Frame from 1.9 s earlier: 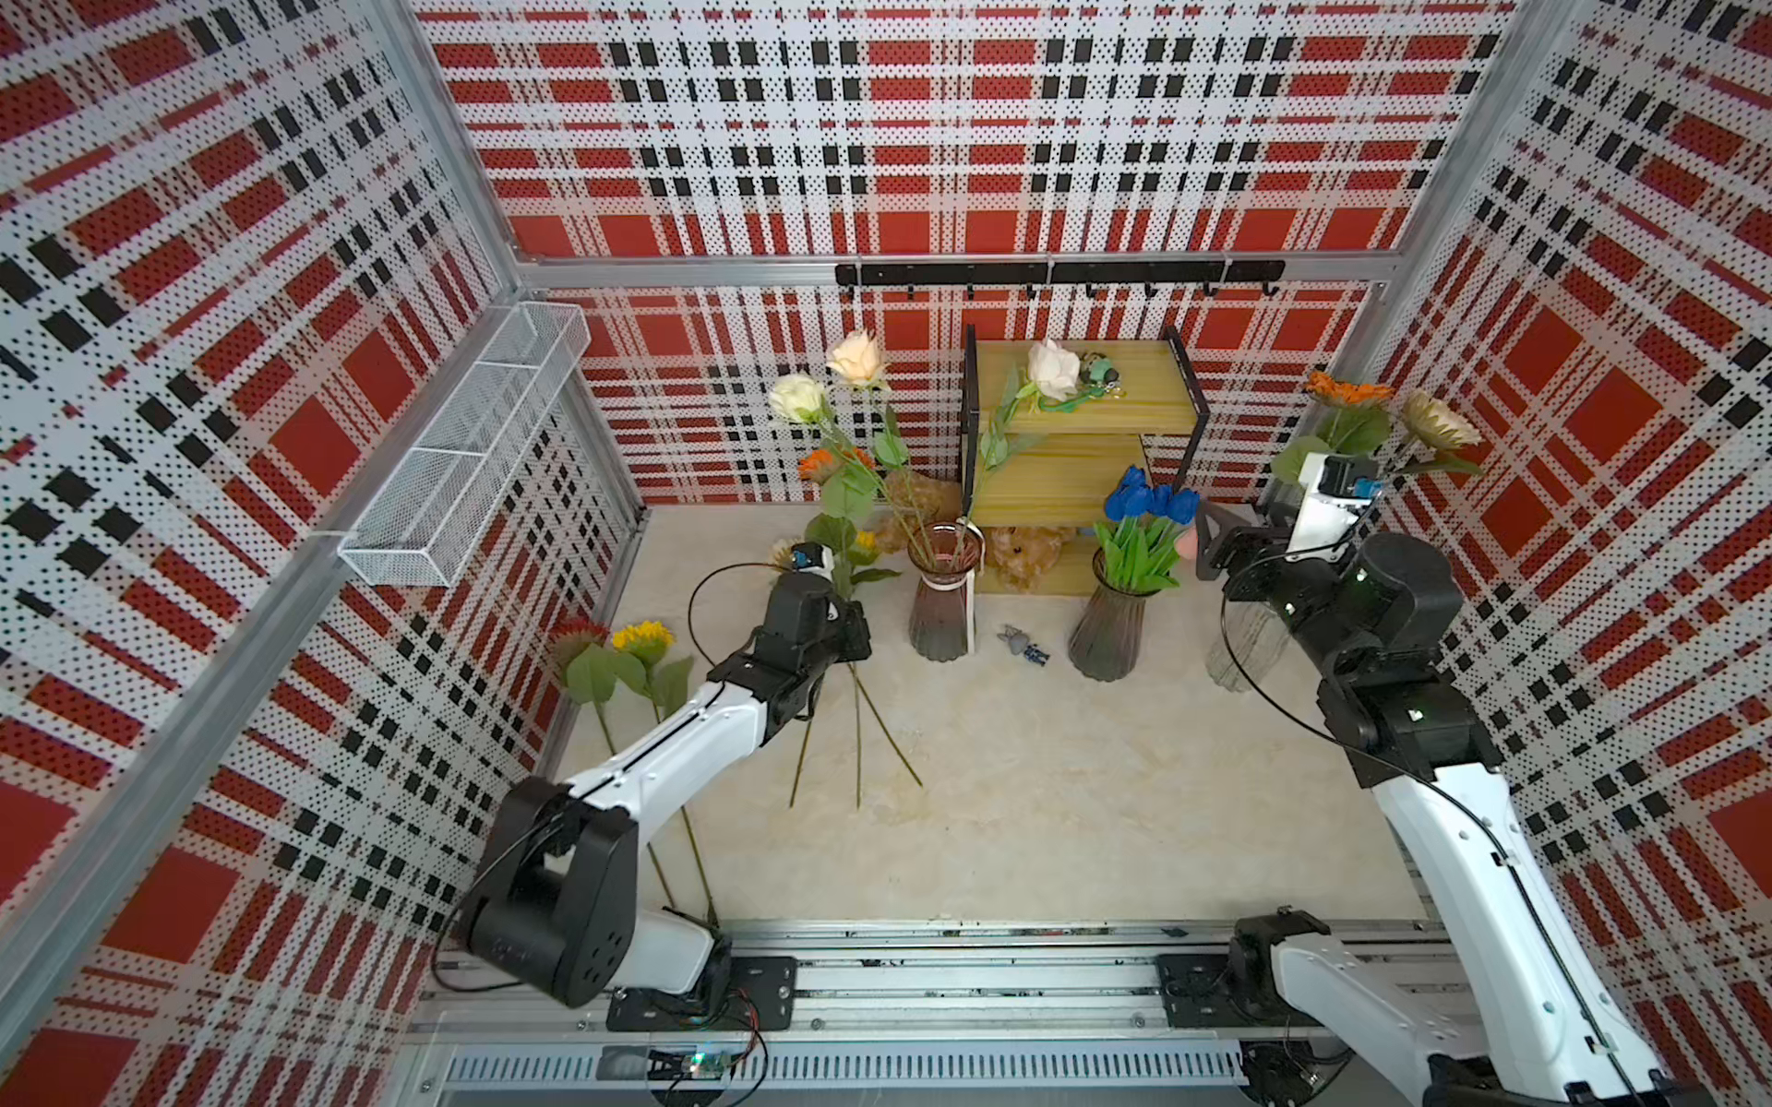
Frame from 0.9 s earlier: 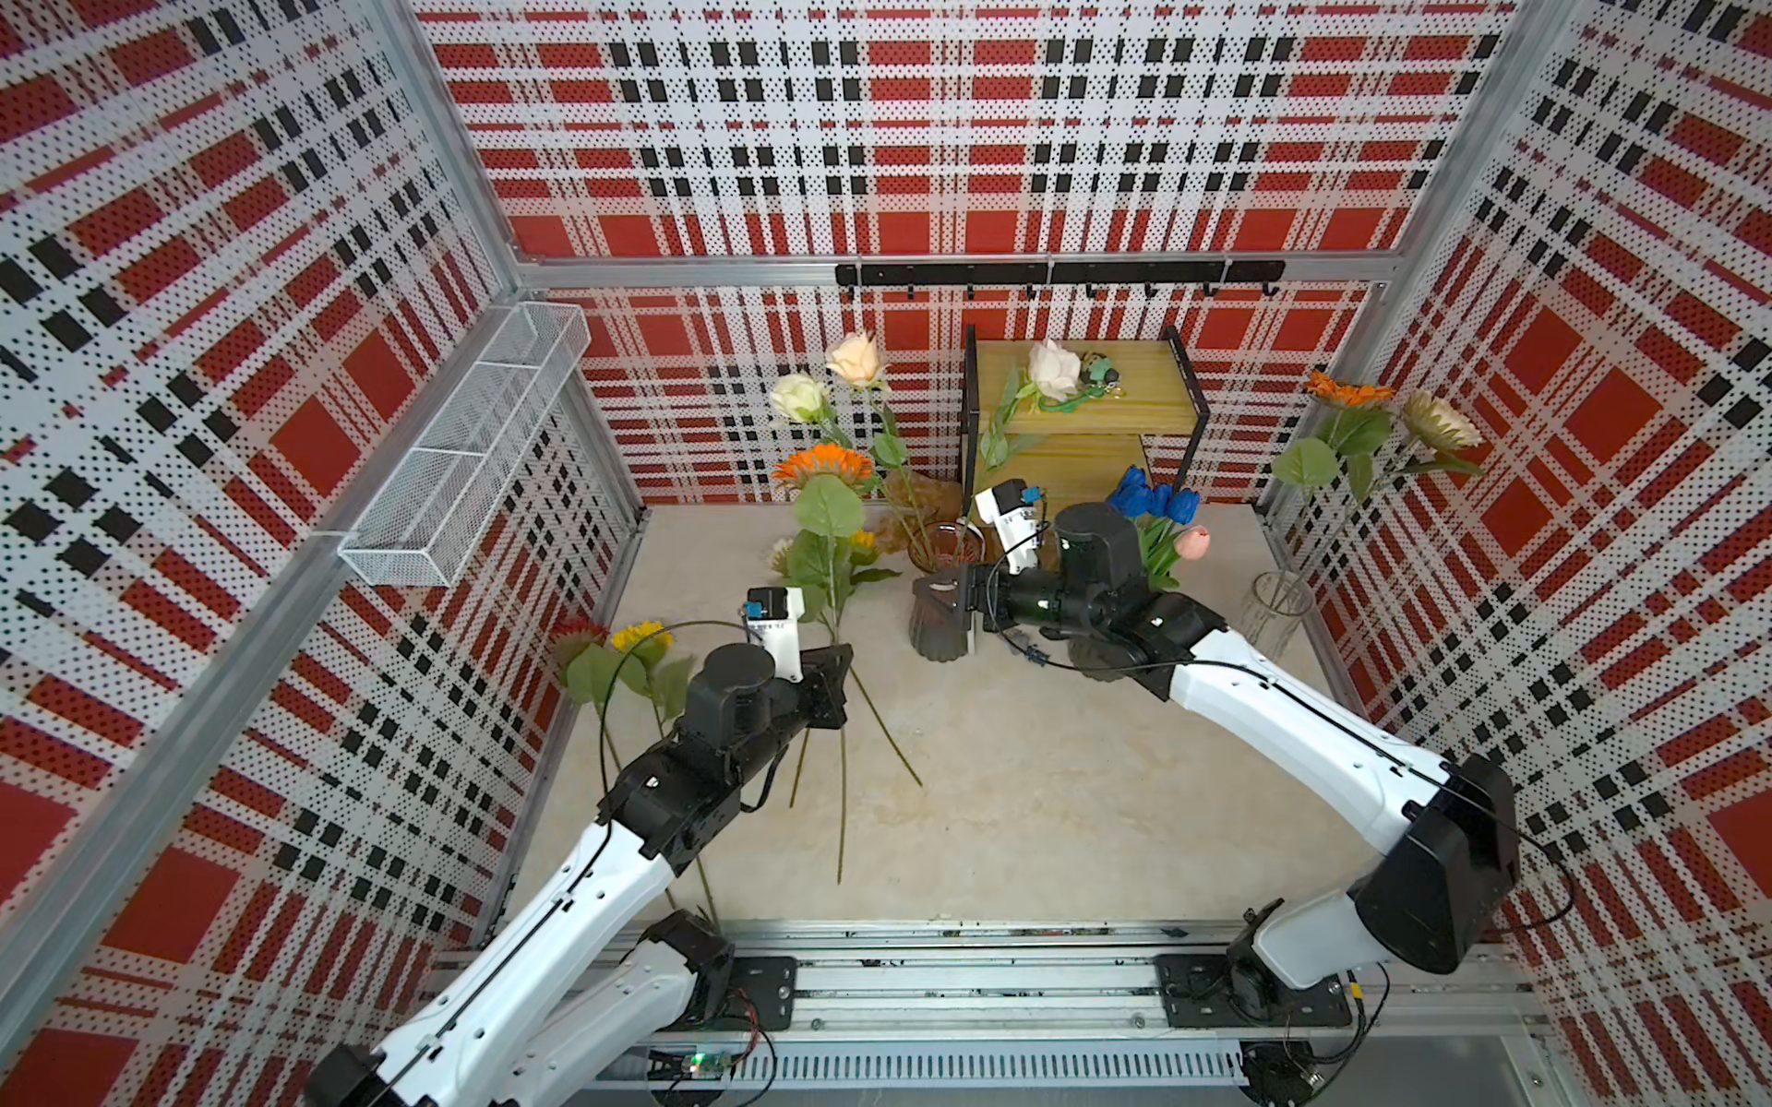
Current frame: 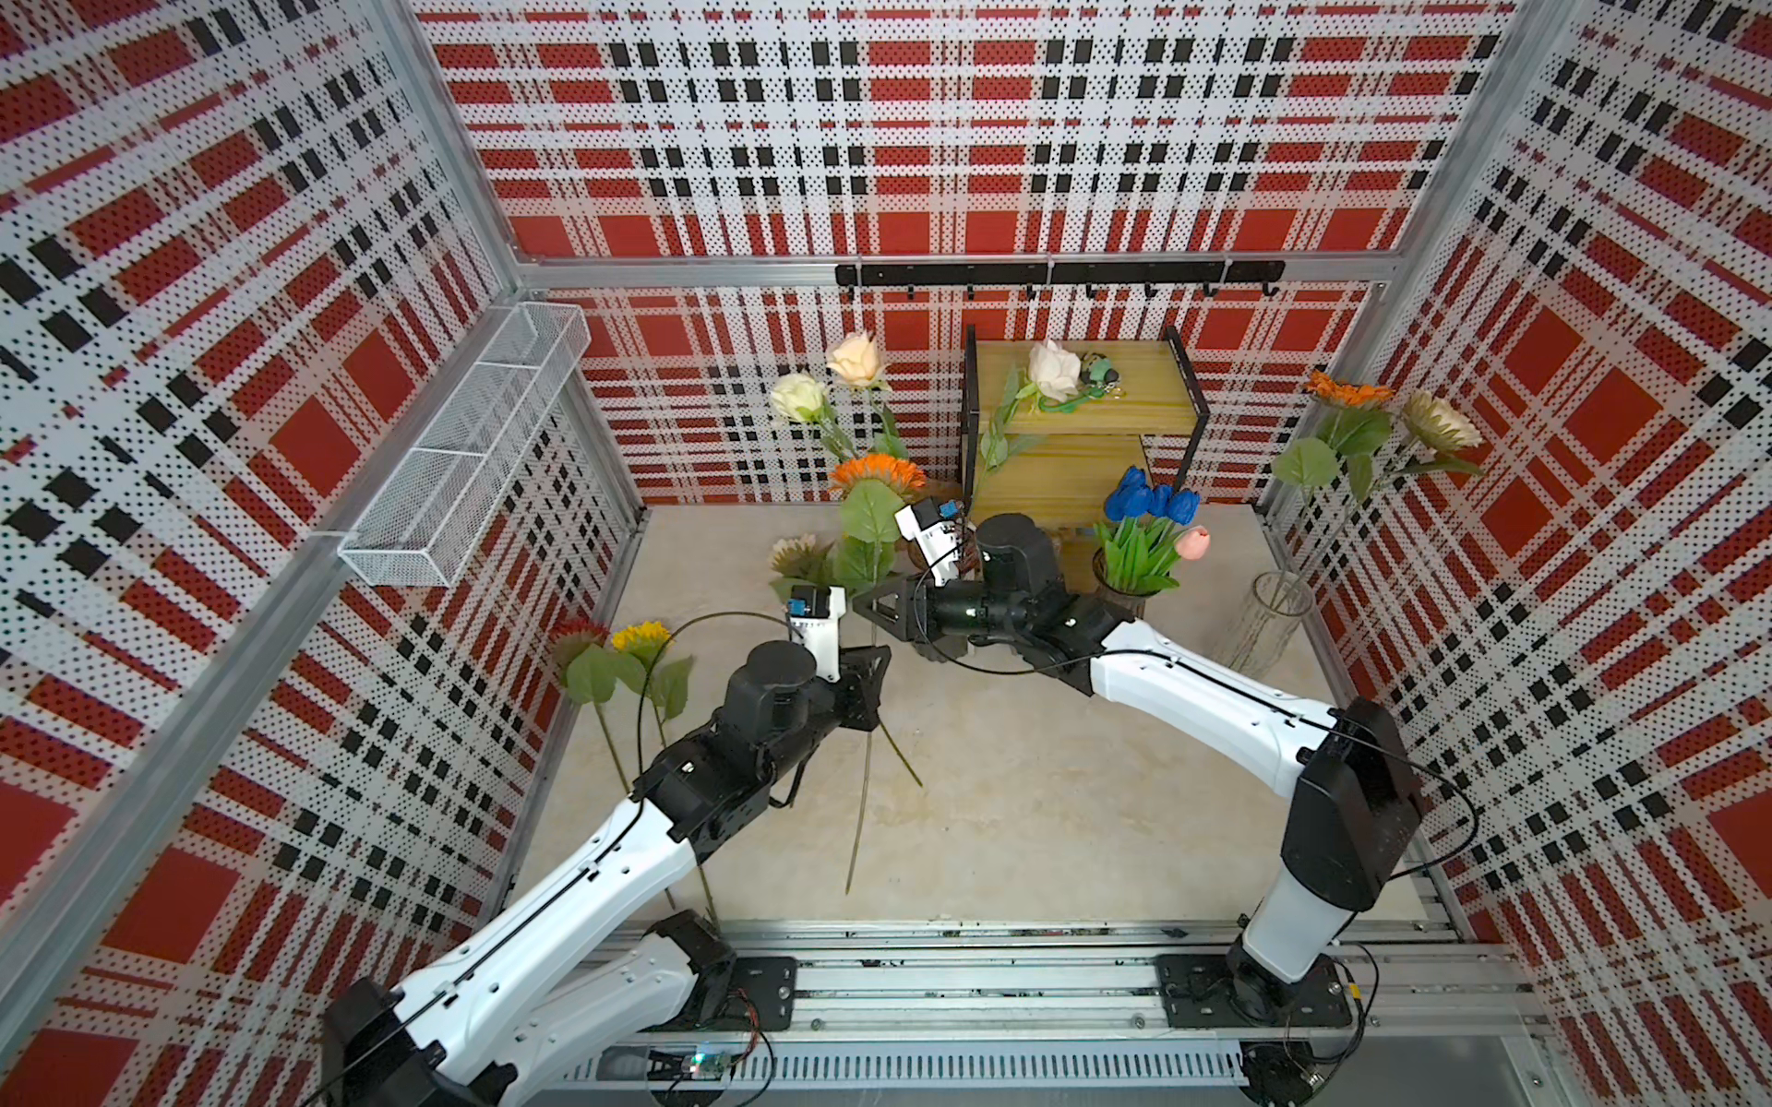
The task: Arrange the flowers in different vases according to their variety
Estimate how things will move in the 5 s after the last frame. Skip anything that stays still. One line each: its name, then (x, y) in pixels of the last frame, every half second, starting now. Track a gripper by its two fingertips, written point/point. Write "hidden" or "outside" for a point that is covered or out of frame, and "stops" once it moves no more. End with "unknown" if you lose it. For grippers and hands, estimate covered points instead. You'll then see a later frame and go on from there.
orange sunflower: (872, 625) (889, 567) (1077, 509) (1266, 450) (1377, 416) (1371, 419) (1370, 418) (1364, 435) (1330, 482) (1313, 509) (1329, 509)
robot's left gripper: (875, 652)/(888, 653) (823, 639)/(862, 637) (777, 684)/(814, 675) (802, 662)/(837, 652) (807, 659)/(841, 650) (807, 659)/(841, 650) (811, 661)/(844, 652) (812, 662)/(846, 653) (815, 665)/(847, 656) (819, 639)/(842, 631) (823, 639)/(840, 633)
robot's right gripper: (854, 605)/(866, 602) (881, 568)/(885, 566) (1148, 439)/(1156, 437) (1357, 423)/(1368, 422) (1385, 428)/(1395, 428) (1356, 422)/(1365, 422) (1367, 408)/(1376, 408) (1365, 418)/(1374, 418) (1339, 474)/(1347, 474) (1315, 475)/(1392, 483) (1333, 461)/(1418, 470)

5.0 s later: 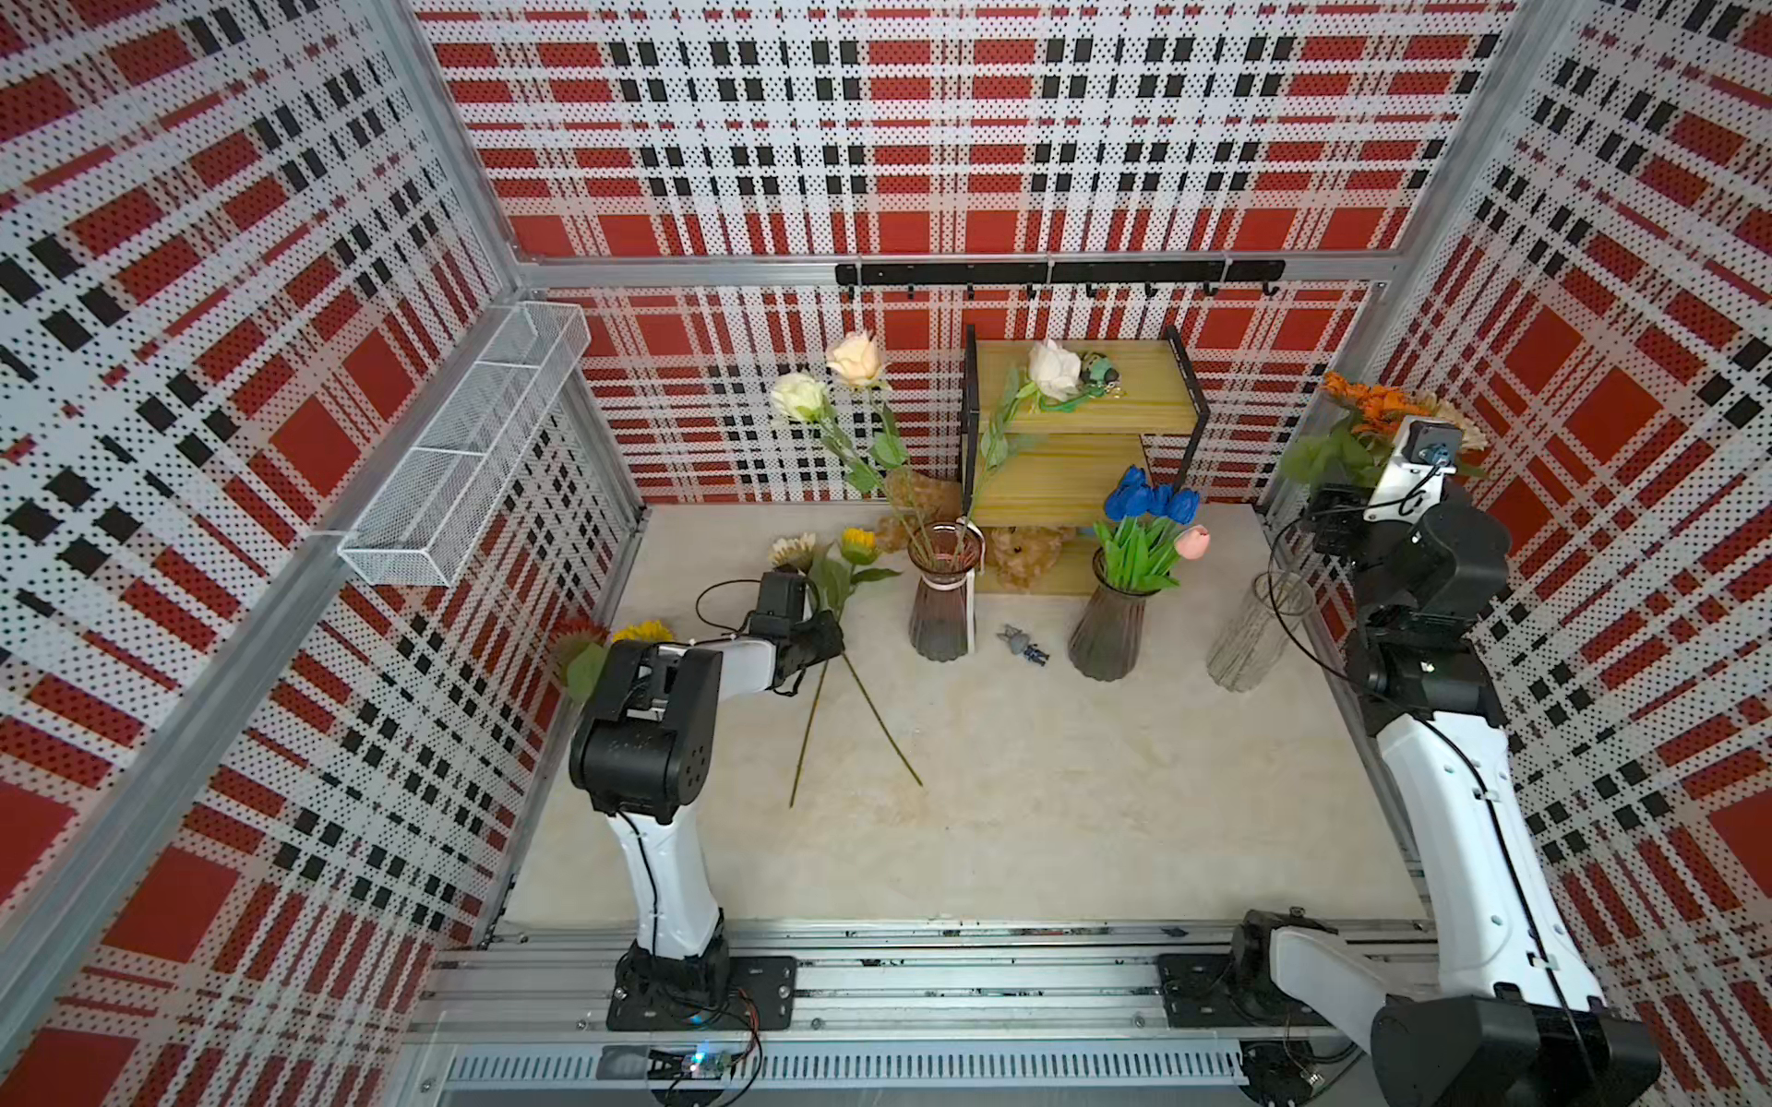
orange sunflower: (1329, 509) (1395, 532) (1419, 541) stops
cream sunflower: (836, 639) (836, 639) (834, 641) (830, 632) (810, 611) (815, 617) (832, 634) (833, 637) (833, 637) (825, 625) (919, 530)
robot's left gripper: (823, 639)/(840, 633) (824, 628)/(834, 624) (830, 632)/(833, 631) (827, 615)/(828, 615) (804, 595)/(806, 594) (811, 606)/(812, 606) (834, 621)/(835, 620) (830, 619)/(831, 618) (829, 618)/(830, 618) (791, 626)/(835, 610) (725, 633)/(775, 609)
robot's right gripper: (1333, 461)/(1418, 470) (1342, 451)/(1430, 460) (1335, 456)/(1423, 463) (1308, 453)/(1394, 456) (1163, 463)/(1234, 451) (911, 675)/(945, 643) (852, 689)/(884, 665) (833, 684)/(858, 666) (818, 676)/(837, 662) (822, 662)/(826, 660) (870, 604)/(873, 602)

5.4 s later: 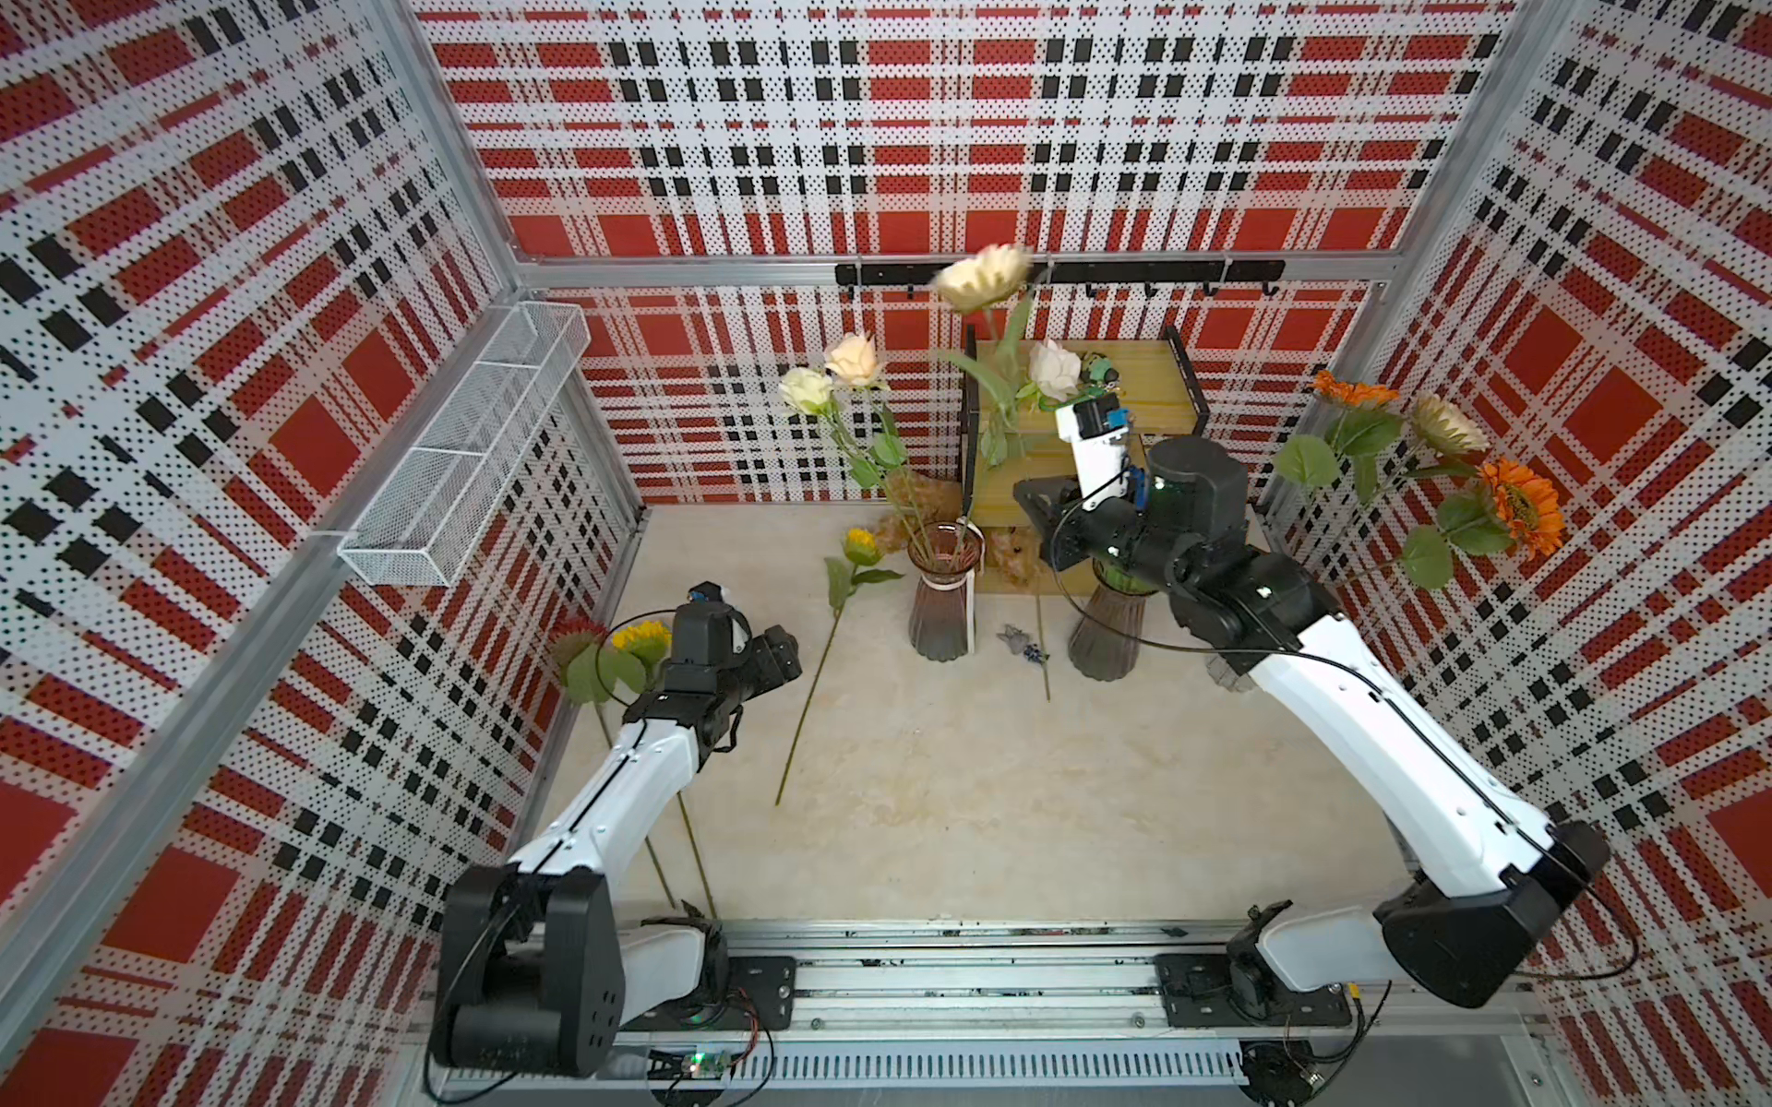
cream sunflower: (1016, 437) (1192, 338) (1285, 338) (1329, 345) (1373, 353) (1412, 363) (1373, 408) (1325, 509) stops
yellow sunflower: (831, 642) (831, 642) (831, 642) (818, 629) (804, 616) (790, 602) (769, 581) (759, 584) (765, 584) (781, 584) (806, 576)
robot's left gripper: (748, 665)/(796, 645) (803, 630)/(846, 625) (812, 640)/(849, 641) (835, 637)/(836, 637) (822, 614)/(824, 614) (785, 594)/(786, 594) (764, 579)/(766, 578) (754, 582)/(757, 582) (758, 581)/(760, 580) (778, 581)/(780, 580) (808, 576)/(809, 575)
robot's right gripper: (1018, 489)/(1023, 488) (1206, 424)/(1213, 423) (1257, 428)/(1265, 427) (1308, 441)/(1316, 442) (1353, 443)/(1361, 444) (1386, 427)/(1394, 428) (1345, 461)/(1352, 462) (1314, 482)/(1364, 493) (1337, 441)/(1443, 460) (981, 586)/(1028, 562) (860, 649)/(891, 628)

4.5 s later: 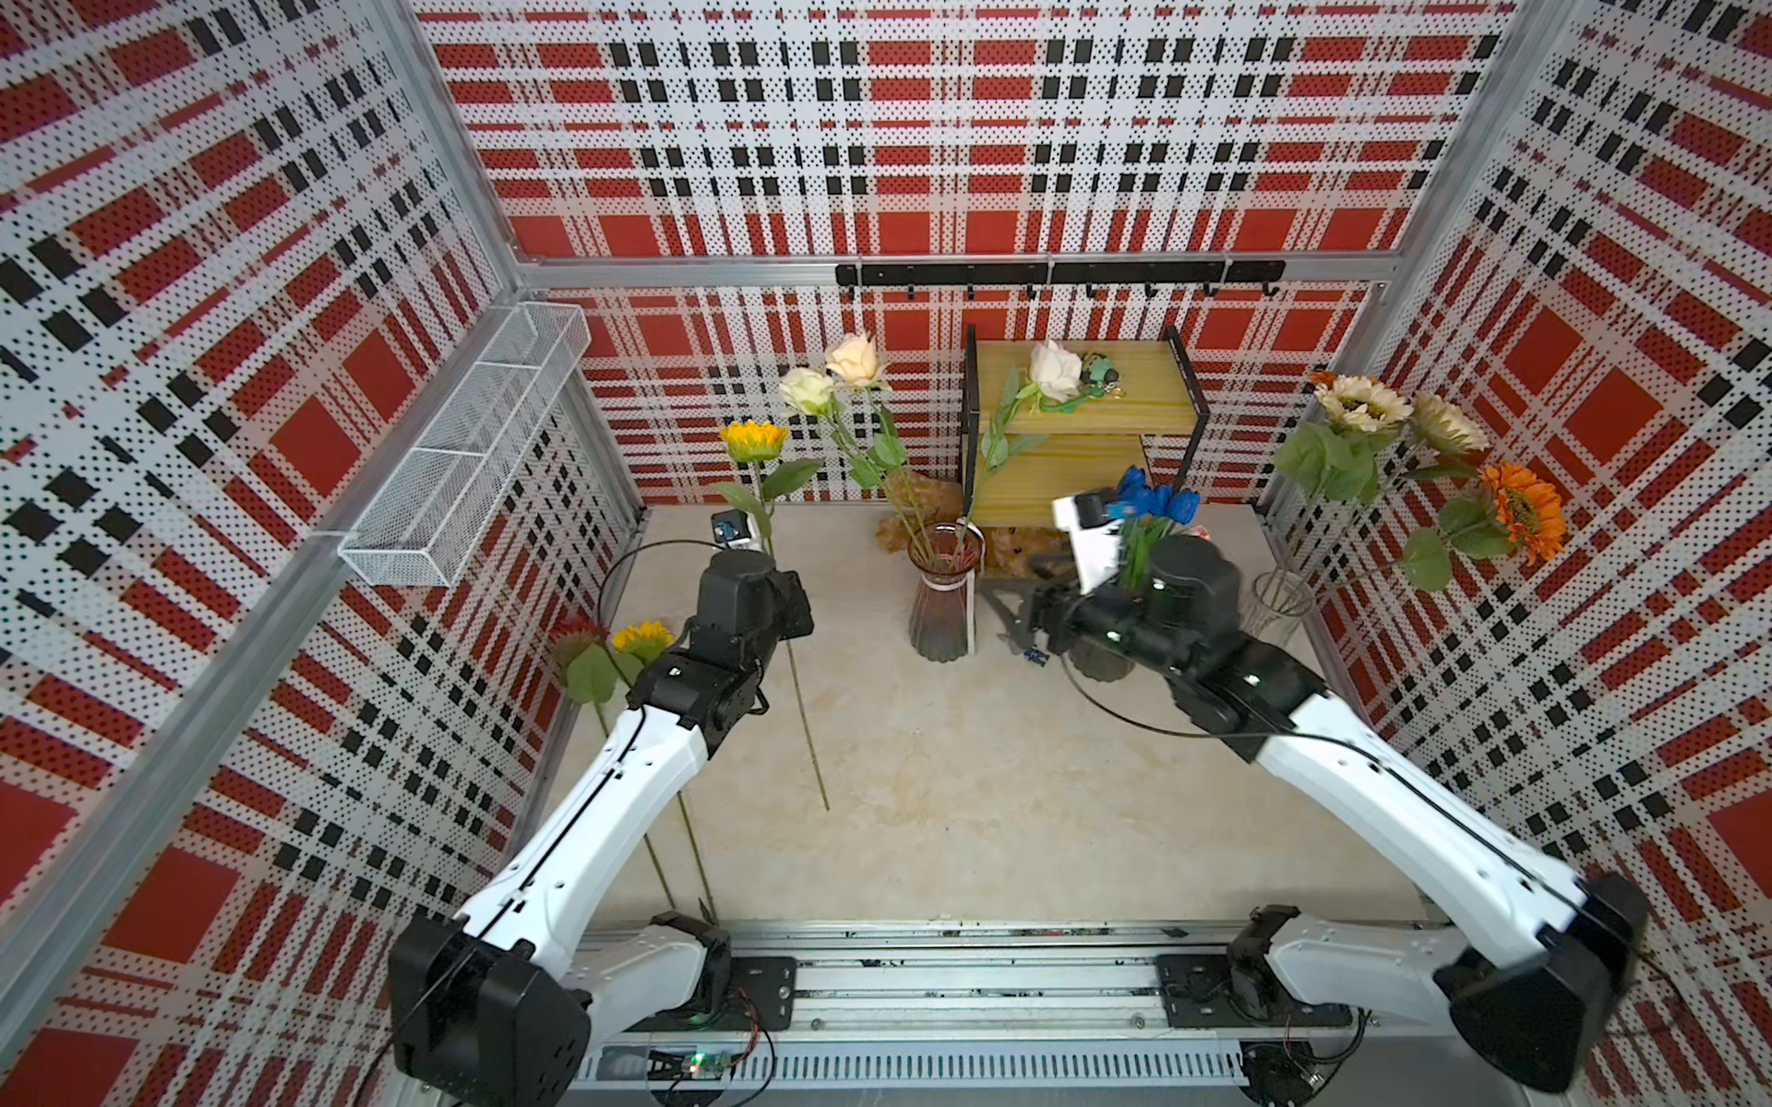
yellow sunflower: (781, 584) (806, 576) (823, 574) (832, 572) (863, 535) (976, 435) (1132, 380) (1208, 372) (1286, 362) (1388, 358) (1454, 365)
yellow sunflower: (667, 742) (667, 742) (667, 742) (667, 742) (667, 742) (667, 742) (667, 742) (671, 742) (688, 738) (705, 669) (725, 567)
robot's left gripper: (778, 581)/(780, 580) (808, 576)/(809, 575) (828, 572)/(830, 572) (822, 579)/(850, 576) (695, 580)/(753, 555) (650, 691)/(702, 655) (643, 722)/(688, 690) (661, 732)/(688, 713) (684, 725)/(687, 723) (720, 630)/(723, 628) (729, 559)/(733, 558)
robot's right gripper: (981, 586)/(1028, 562) (860, 649)/(891, 628) (829, 624)/(853, 608) (822, 614)/(824, 613) (856, 593)/(859, 592) (962, 494)/(967, 492) (1089, 472)/(1094, 471) (1153, 457)/(1158, 457) (1254, 451)/(1260, 451) (1320, 462)/(1327, 463) (1404, 436)/(1411, 437)

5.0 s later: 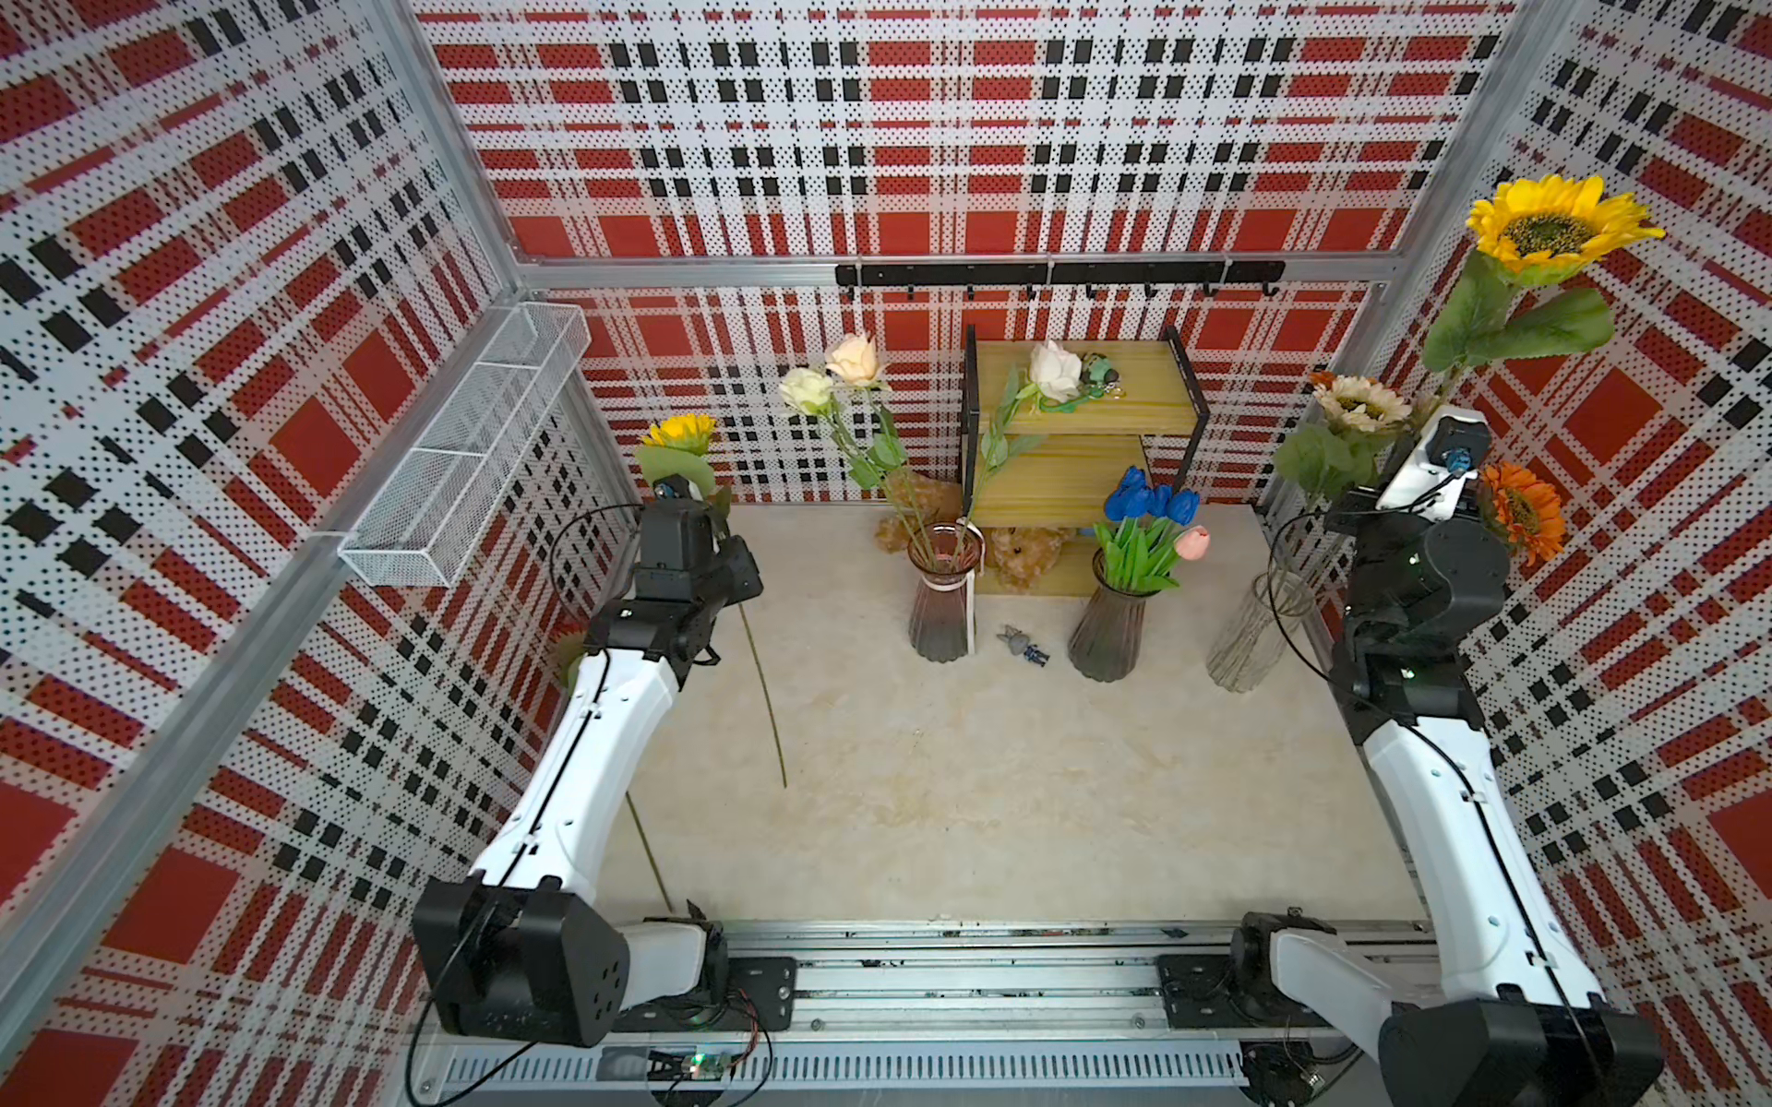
yellow sunflower: (1454, 365) (1443, 393) (1405, 442) (1355, 518) stops
yellow sunflower: (725, 567) (717, 537) (716, 537) (728, 536) (759, 529) (817, 523) (856, 529) (865, 534) (873, 533) (913, 513) (1044, 439)
robot's left gripper: (729, 560)/(733, 558) (721, 533)/(725, 532) (714, 534)/(718, 533) (729, 533)/(734, 532) (771, 528)/(775, 527) (837, 519)/(841, 519) (877, 536)/(881, 535) (867, 531)/(871, 531) (885, 540)/(889, 540) (836, 539)/(887, 533) (656, 626)/(708, 599)
robot's right gripper: (1404, 436)/(1411, 437) (1391, 447)/(1397, 448) (1359, 478)/(1364, 479) (1334, 476)/(1423, 500) (1128, 502)/(1188, 489) (890, 617)/(929, 590) (866, 599)/(898, 577) (888, 596)/(936, 566) (870, 615)/(906, 589) (880, 592)/(884, 589) (1023, 511)/(1028, 509)

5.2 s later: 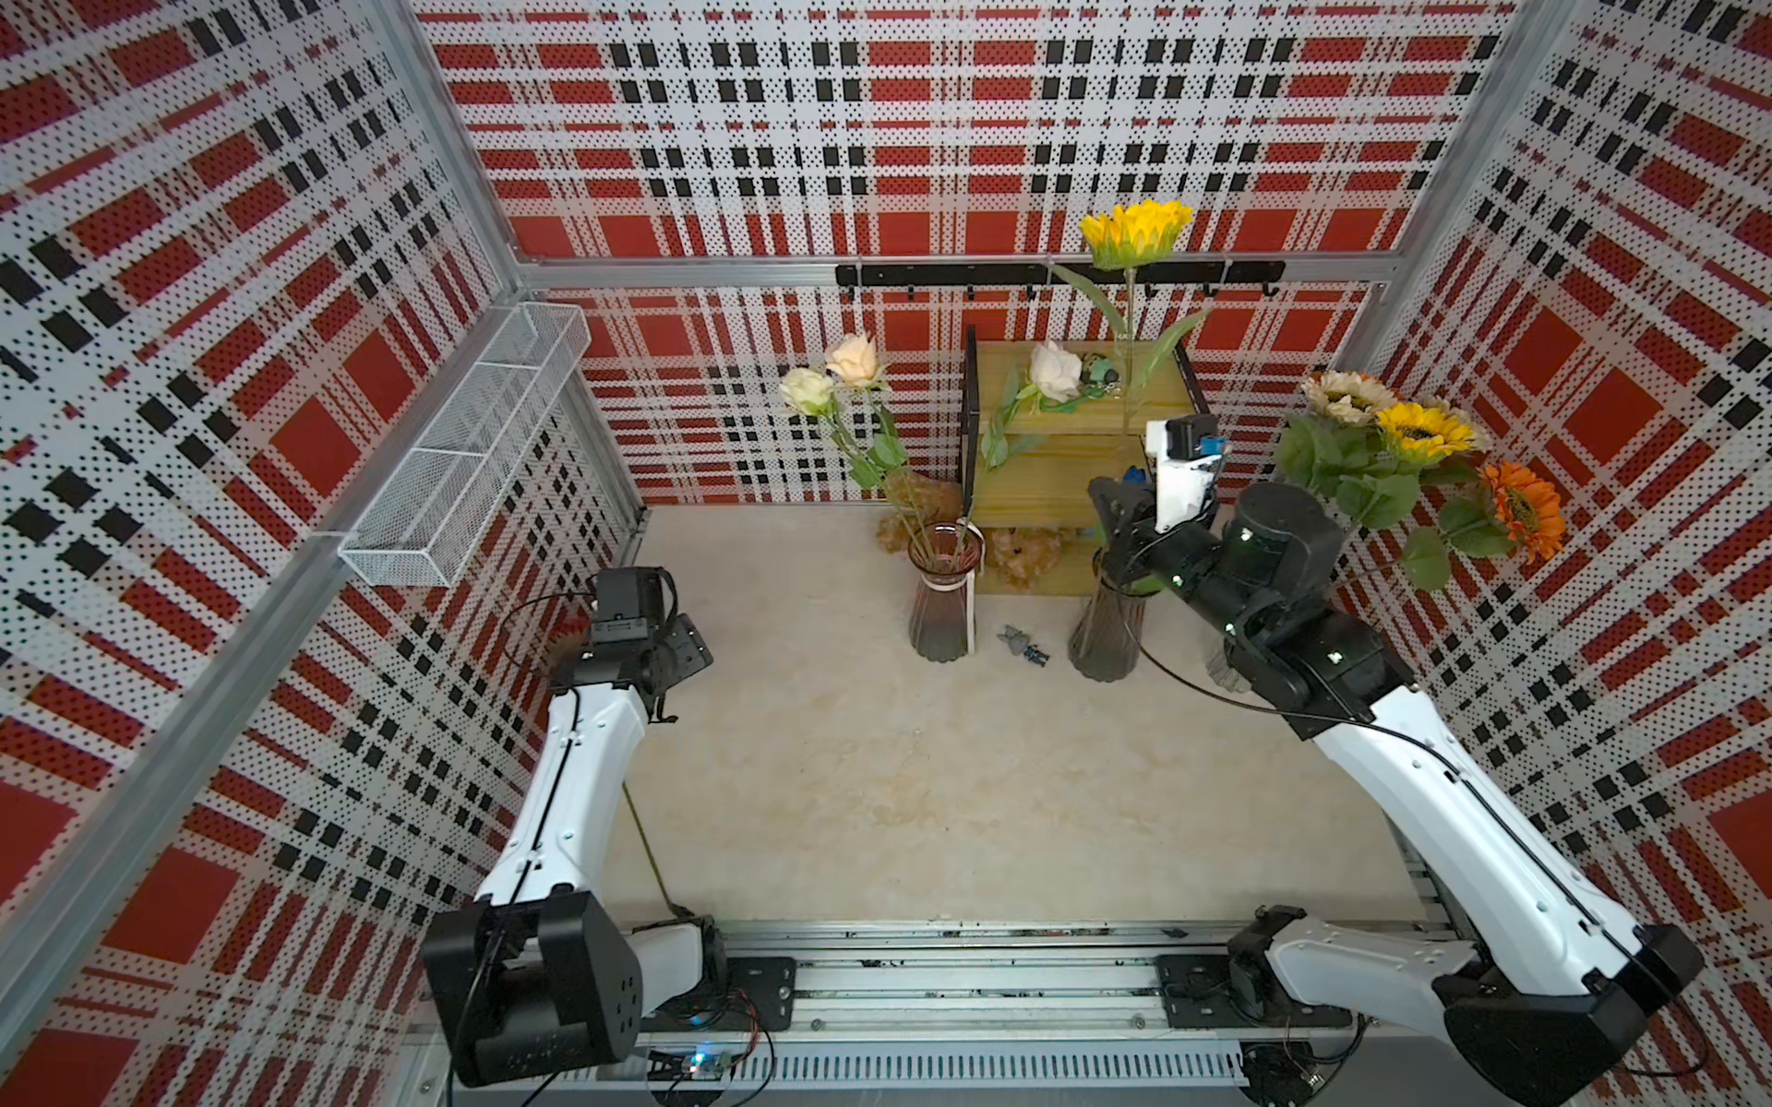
yellow sunflower: (1130, 393) (1324, 304) (1341, 298) (1357, 292) (1373, 289) (1403, 291) (1412, 327) (1390, 392) (1362, 443) (1307, 515) (1301, 512)
red sunflower: (612, 744) (612, 744) (612, 744) (616, 738) (626, 720) (681, 652) (730, 581) (736, 555) (748, 551) (770, 542) (822, 545)
robot's left gripper: (634, 676)/(686, 647) (577, 744)/(629, 713) (577, 766)/(622, 734) (601, 744)/(628, 726) (625, 717)/(628, 716) (695, 692)/(698, 691) (723, 554)/(726, 553) (721, 549)/(725, 548) (742, 545)/(745, 544) (762, 537)/(766, 536) (818, 537)/(822, 537)
robot's right gripper: (1093, 485)/(1098, 483) (1221, 424)/(1227, 423) (1243, 414)/(1249, 413) (1257, 414)/(1263, 414) (1277, 413)/(1283, 412) (1299, 413)/(1306, 413) (1347, 411)/(1354, 411) (1343, 448)/(1349, 449) (1308, 488)/(1329, 491) (1317, 471)/(1413, 491) (1224, 528)/(1299, 531)

